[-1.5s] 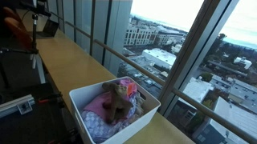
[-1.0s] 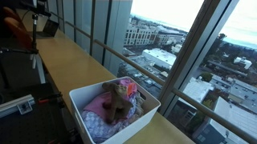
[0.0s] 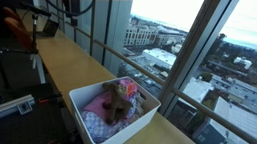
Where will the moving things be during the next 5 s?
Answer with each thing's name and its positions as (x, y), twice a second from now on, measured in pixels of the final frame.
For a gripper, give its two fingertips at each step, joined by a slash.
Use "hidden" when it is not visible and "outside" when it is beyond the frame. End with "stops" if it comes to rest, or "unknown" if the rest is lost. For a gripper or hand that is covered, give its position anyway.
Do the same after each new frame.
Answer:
white plastic basket: (114, 114) (114, 114) (114, 114) (114, 114) (114, 114) (111, 113) (108, 110) stops
brown plush animal: (117, 102) (117, 102) (117, 102) (117, 102) (117, 102) (112, 98) (100, 97) (92, 108) (91, 116) stops
bright pink cloth: (109, 100) (109, 100) (109, 100) (109, 101) (107, 104) (104, 103) (105, 89) (109, 60) (102, 24) (88, 13) (76, 10)
purple checkered garment: (105, 119) (105, 119) (105, 119) (105, 119) (105, 120) (103, 119) (104, 109) (108, 91) (105, 64) (91, 49) (74, 38)
cream cloth: (138, 105) (138, 105) (138, 105) (138, 106) (137, 109) (133, 106) (129, 90) (125, 63) (118, 27) (104, 16) (93, 14)
pale pink and white clothes: hidden hidden hidden hidden hidden (121, 115) (118, 112) (117, 111) stops
gripper: (75, 26)/(70, 18) (119, 47)/(109, 41) (134, 70)/(124, 63) (135, 91)/(126, 83) (131, 108)/(123, 99) (121, 105)/(118, 100) (117, 82)/(116, 80) (121, 49)/(120, 48) (109, 13)/(107, 12) outside outside

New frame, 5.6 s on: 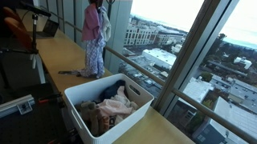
white plastic basket: (108, 110) (108, 110) (108, 110) (108, 110) (108, 110) (108, 110) (108, 110) (108, 110) (108, 110) (105, 106) (105, 105)
brown plush animal: (91, 115) (91, 115) (91, 115) (91, 115) (91, 115) (91, 115) (91, 115) (91, 115) (91, 115) (90, 110) (90, 109)
bright pink cloth: (91, 23) (93, 28) (82, 46) (81, 54) (80, 61) (80, 67) stops
purple checkered garment: (94, 51) (97, 54) (91, 64) (90, 67) (90, 70) (90, 72) stops
cream cloth: (106, 27) (109, 34) (99, 52) (98, 60) (99, 66) (100, 72) (100, 72) (100, 72) hidden hidden hidden
pale pink and white clothes: (116, 110) (116, 110) (116, 110) (116, 110) (116, 110) (116, 110) (116, 110) (116, 111) (114, 112) (113, 105) (119, 84)
gripper: (99, 13)/(98, 13) (104, 19)/(102, 18) (93, 37)/(91, 36) (93, 39)/(89, 36) (115, 40)/(110, 36) (125, 65)/(121, 59) (124, 93)/(120, 83) (117, 110)/(114, 100) (115, 116)/(111, 108) (112, 107)/(111, 104) (120, 85)/(120, 85)

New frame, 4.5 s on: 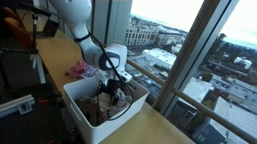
pale pink and white clothes: (113, 104) (120, 83) (118, 68) (103, 62) (88, 57) (81, 56) (84, 61) (87, 66) stops
gripper: (112, 106)/(111, 104) (121, 83)/(121, 83) (123, 43)/(123, 43) (99, 16)/(99, 16) (80, 36)/(80, 36) (81, 55)/(81, 55) (87, 66)/(87, 66) (92, 61)/(89, 59) (103, 47)/(98, 44) (117, 65)/(113, 60) (114, 100)/(111, 91)

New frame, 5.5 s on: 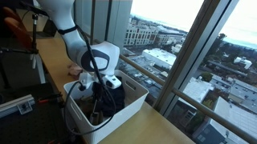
brown plush animal: (90, 109) (91, 110) (98, 95) (105, 79) (99, 52) (89, 52) (89, 60) hidden hidden hidden hidden
gripper: (95, 116)/(94, 105) (92, 116)/(92, 109) (96, 110)/(96, 108) (108, 78)/(108, 77) (102, 46)/(101, 46) (93, 50)/(92, 49) (96, 57)/(93, 56) (112, 55)/(107, 53) (123, 74)/(119, 70) (115, 91)/(113, 84) (113, 104)/(111, 96)

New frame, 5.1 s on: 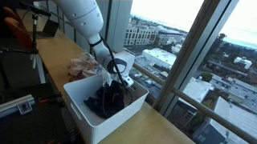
dark navy garment: (106, 100) (107, 100) (110, 96) (114, 81) (112, 53) (92, 38) (86, 51) (85, 65) stops
gripper: (112, 105)/(110, 97) (110, 104)/(109, 99) (111, 99)/(111, 99) (120, 78)/(120, 78) (119, 45)/(119, 45) (95, 27)/(95, 27) (88, 39)/(87, 38) (95, 41)/(92, 40) (115, 47)/(110, 45) (129, 74)/(122, 67) (124, 91)/(117, 83)

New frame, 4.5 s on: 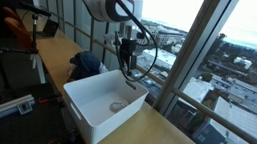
small pale sock: (119, 106) (119, 106) (119, 106) (119, 107) (119, 107) (121, 94) (119, 74) (108, 52) (97, 69) (92, 74) (92, 74)
gripper: (129, 75)/(122, 68) (124, 92)/(116, 84) (120, 107)/(112, 99) (118, 113)/(112, 107) (118, 111)/(117, 109) (119, 103)/(119, 103) (119, 74)/(119, 74) (103, 44)/(103, 44) (88, 40)/(86, 40) (89, 39)/(83, 38) (84, 44)/(76, 42)

